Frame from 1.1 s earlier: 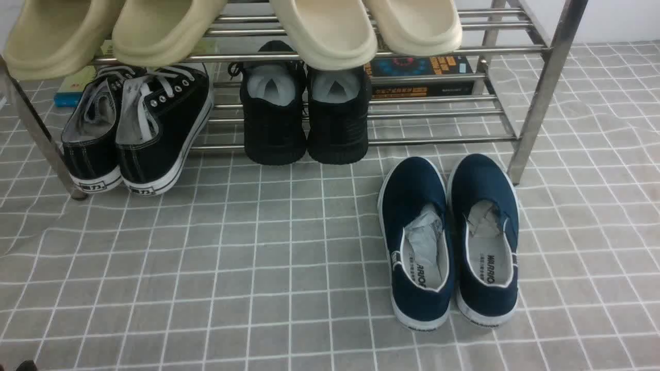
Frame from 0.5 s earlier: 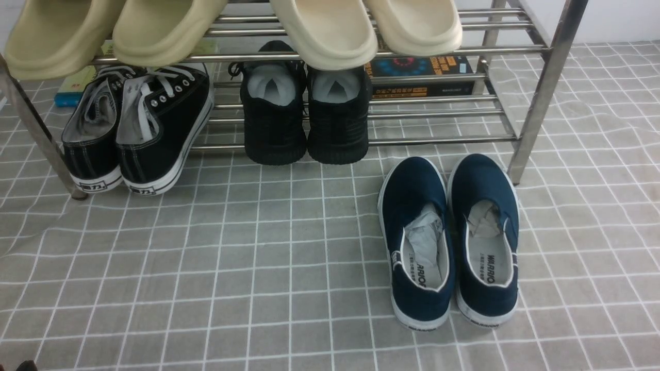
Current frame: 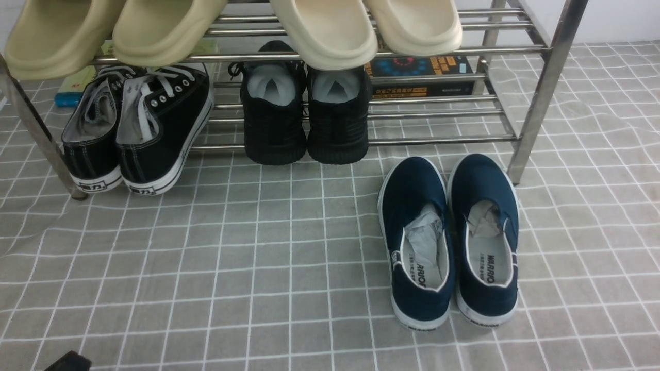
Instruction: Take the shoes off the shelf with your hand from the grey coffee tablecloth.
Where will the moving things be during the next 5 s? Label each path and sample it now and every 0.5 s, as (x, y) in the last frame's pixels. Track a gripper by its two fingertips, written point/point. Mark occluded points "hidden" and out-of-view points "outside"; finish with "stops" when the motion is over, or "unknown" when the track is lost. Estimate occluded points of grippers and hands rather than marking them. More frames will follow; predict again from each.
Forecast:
black canvas sneaker with white laces: (98, 129) (98, 129) (98, 129) (98, 129) (98, 129) (98, 130) (95, 144) (74, 190) (59, 239) (63, 277) (65, 278)
robot's left gripper: outside/(78, 363) (37, 317)/(33, 306) (65, 205)/(74, 188) (37, 160)/(53, 114) (59, 172)/(74, 133) (68, 165)/(73, 151) (73, 176)/(74, 173) (8, 229)/(10, 227) outside outside/(5, 300) (54, 209)/(88, 180)

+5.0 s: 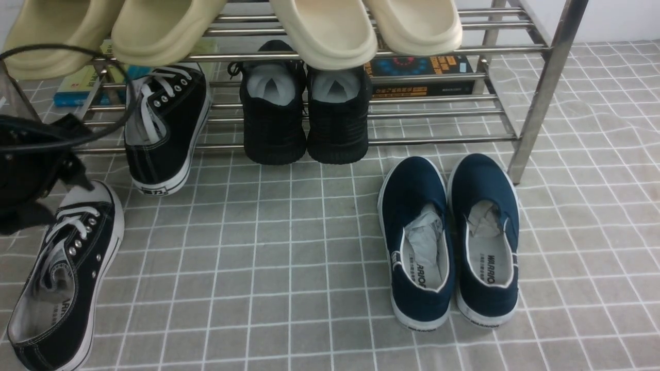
black canvas sneaker with white laces: (167, 126) (167, 126) (171, 141) (173, 187) (166, 239) (165, 268) stops
robot's left gripper: (54, 209)/(88, 180) (116, 169)/(140, 140) (141, 184)/(143, 181) (124, 243)/(126, 240) (116, 300)/(118, 298) (113, 319)/(115, 316) (102, 318)/(119, 301) (27, 289)/(32, 287) (16, 318)/(16, 318) (14, 323)/(16, 323) outside

